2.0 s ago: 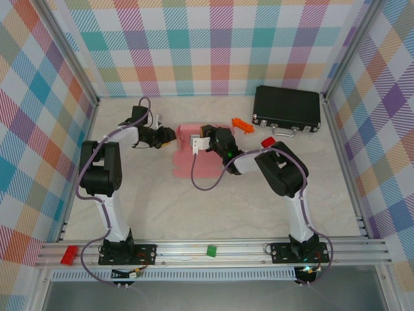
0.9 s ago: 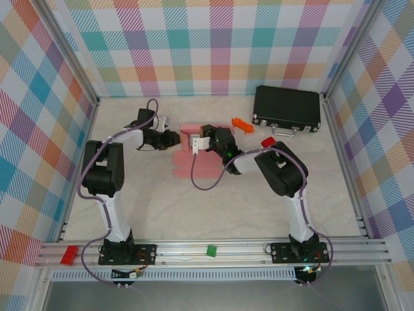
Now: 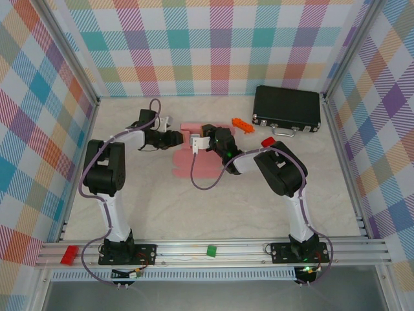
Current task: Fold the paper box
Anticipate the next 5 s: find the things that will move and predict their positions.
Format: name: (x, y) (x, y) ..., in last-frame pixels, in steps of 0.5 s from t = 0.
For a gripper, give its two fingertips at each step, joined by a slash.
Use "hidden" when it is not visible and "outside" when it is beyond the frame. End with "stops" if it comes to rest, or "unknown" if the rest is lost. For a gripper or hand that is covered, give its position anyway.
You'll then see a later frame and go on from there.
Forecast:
pink paper box: (201, 149) (199, 148) (198, 147) (197, 147) (197, 147) (197, 147) (198, 148) (197, 151) (196, 154) stops
robot's left gripper: (178, 144)/(184, 142) (181, 141)/(187, 140) (179, 139)/(184, 138) (179, 137)/(184, 136) (181, 136)/(184, 135) (183, 136)/(183, 136) (181, 138)/(182, 138) (181, 140)/(181, 140) (178, 143)/(178, 143) (177, 146)/(177, 146) (177, 146)/(177, 146)
robot's right gripper: (202, 129)/(202, 127) (202, 128)/(202, 126) (202, 128)/(202, 126) (202, 128)/(202, 126) (202, 128)/(202, 126) (201, 128)/(201, 125) (200, 133)/(201, 123) (200, 136)/(203, 121) (210, 130)/(220, 114) (244, 129)/(257, 122) (234, 135)/(243, 132)

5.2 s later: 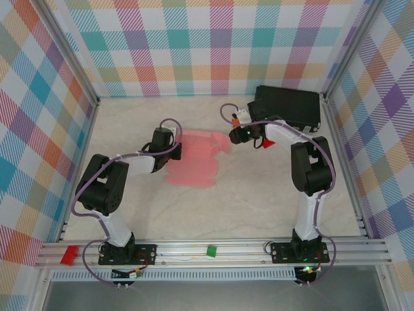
robot's right gripper: (231, 138)/(239, 135) (222, 146)/(229, 142) (216, 149)/(222, 145) (212, 149)/(216, 145) (211, 152)/(213, 150) (211, 152)/(213, 149) (212, 150)/(216, 146) (213, 148)/(219, 143) (209, 149)/(216, 142) (208, 145)/(214, 139) (208, 139)/(213, 136)

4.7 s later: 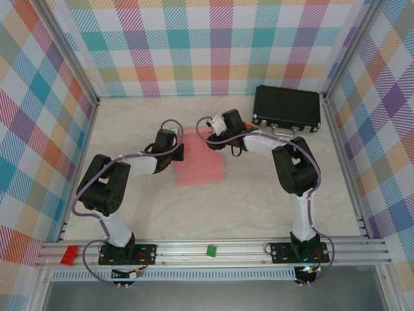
robot's right gripper: (208, 142)/(213, 137) (210, 139)/(213, 136) (211, 136)/(213, 135) (211, 134)/(212, 133) (210, 133)/(211, 132) (209, 138)/(212, 136) (208, 145)/(216, 140) (208, 150)/(220, 140) (210, 154)/(223, 145) (219, 147)/(234, 141) (226, 163)/(240, 163)

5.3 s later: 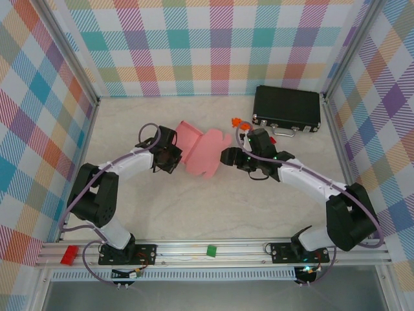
pink paper box: (202, 149) (202, 147) (203, 147) (205, 148) (205, 147) (204, 144) (205, 145) (212, 146) (219, 147) stops
robot's left gripper: (179, 161)/(179, 160) (182, 164)/(182, 164) (188, 166)/(188, 166) (192, 170)/(193, 164) (188, 174)/(193, 153) (164, 159)/(177, 141) (178, 152)/(189, 145) (188, 159)/(196, 153) (193, 165)/(204, 157) (173, 148)/(188, 140) (168, 133)/(180, 127)
robot's right gripper: (222, 158)/(233, 162) (216, 147)/(224, 151) (221, 149)/(222, 150) (222, 147)/(222, 147) (223, 146)/(223, 146) (222, 142)/(223, 142) (221, 139)/(223, 139) (218, 134)/(223, 134) (222, 129)/(236, 128) (240, 118)/(258, 119) (255, 151)/(272, 154)

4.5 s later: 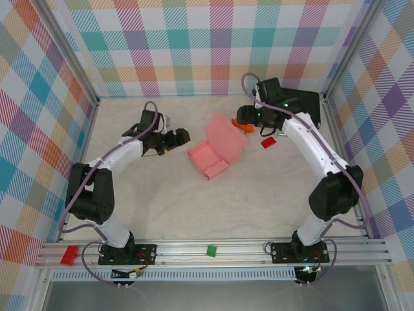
pink paper box: (218, 146) (218, 146) (218, 146) (217, 146) (212, 146) (205, 149) stops
robot's left gripper: (172, 147)/(187, 140) (168, 133)/(180, 127) (171, 131)/(177, 127) (182, 140)/(185, 139) (187, 164)/(190, 163) (183, 172)/(187, 169) (181, 168)/(186, 166) (186, 165)/(191, 162) (188, 167)/(192, 165) stops
robot's right gripper: (241, 118)/(258, 119) (256, 151)/(273, 154) (250, 176)/(258, 178) (230, 177)/(234, 178) (226, 165)/(230, 166) (230, 164)/(235, 165) (225, 161)/(233, 162) (222, 162)/(228, 163) stops

